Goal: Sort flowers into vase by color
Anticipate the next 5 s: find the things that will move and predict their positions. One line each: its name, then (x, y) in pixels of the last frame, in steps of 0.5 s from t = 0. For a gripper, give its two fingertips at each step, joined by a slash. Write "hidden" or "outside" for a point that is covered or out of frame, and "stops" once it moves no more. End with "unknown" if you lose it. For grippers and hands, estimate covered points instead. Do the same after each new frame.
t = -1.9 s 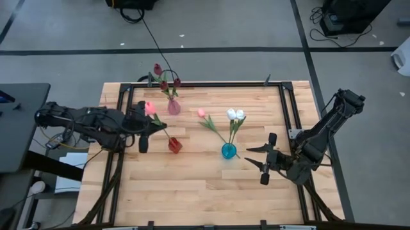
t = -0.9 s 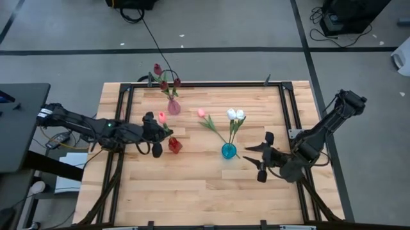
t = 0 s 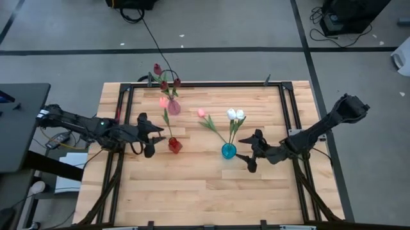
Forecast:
blue glass vase: (229, 151) (228, 151) (226, 148) (225, 139) (230, 123) (231, 114) stops
white tulip: (231, 127) (232, 127) (231, 123) (237, 115) (237, 101) (237, 90) (235, 84) (233, 81) (235, 82) stops
white tulip: (237, 127) (238, 127) (236, 123) (241, 117) (242, 104) (241, 92) (239, 85) (237, 82) (239, 83) stops
robot's left gripper: (164, 130)/(166, 137) (162, 132)/(164, 140) (160, 141)/(162, 149) (163, 146)/(163, 154) (166, 152)/(166, 160) (169, 152)/(170, 160) stops
robot's right gripper: (235, 154)/(239, 141) (228, 153)/(231, 142) (225, 148)/(227, 143) (226, 141)/(228, 135) (230, 125)/(233, 120) (232, 113)/(235, 109) (227, 109)/(229, 105) (226, 111)/(230, 104) (231, 116)/(236, 107) (230, 141)/(233, 133) (228, 148)/(230, 143)

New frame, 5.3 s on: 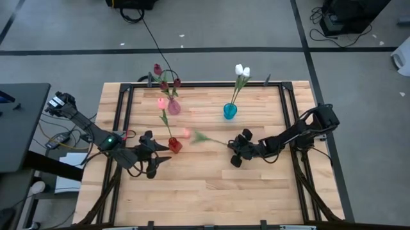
pink tulip: (206, 139) (204, 132) (199, 130) (193, 139) (194, 139) (182, 141) (166, 139) (151, 131) (149, 128) (156, 130) (163, 133)
robot's left gripper: (170, 149)/(171, 157) (179, 154)/(180, 163) (192, 142)/(195, 150) (206, 140)/(208, 148) (209, 140)/(211, 146) (208, 142)/(208, 142) (177, 146)/(177, 147) (160, 134)/(160, 134) (159, 133)/(159, 133) (166, 136)/(166, 136) (170, 134)/(171, 138)
robot's right gripper: (230, 146)/(230, 145) (229, 142)/(229, 142) (229, 142)/(229, 142) (226, 147)/(226, 147) (225, 148)/(225, 148) (224, 151)/(225, 148) (230, 157)/(231, 150) stops

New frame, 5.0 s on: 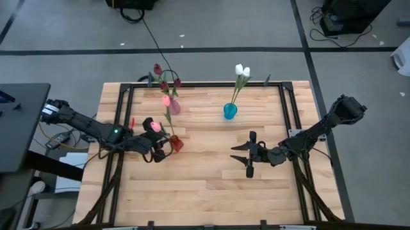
robot's left gripper: (170, 134)/(171, 138) (162, 130)/(164, 136) (160, 132)/(162, 138) (158, 129)/(159, 135) (161, 135)/(162, 141) (160, 135)/(161, 142) (158, 136)/(158, 142) (158, 141)/(158, 147) stops
robot's right gripper: (230, 155)/(231, 148) (237, 153)/(237, 146) (254, 140)/(255, 133) (260, 134)/(260, 128) (265, 133)/(265, 126) (265, 133)/(265, 126) (264, 127)/(264, 120) (259, 123)/(259, 118) (259, 120)/(260, 116) stops

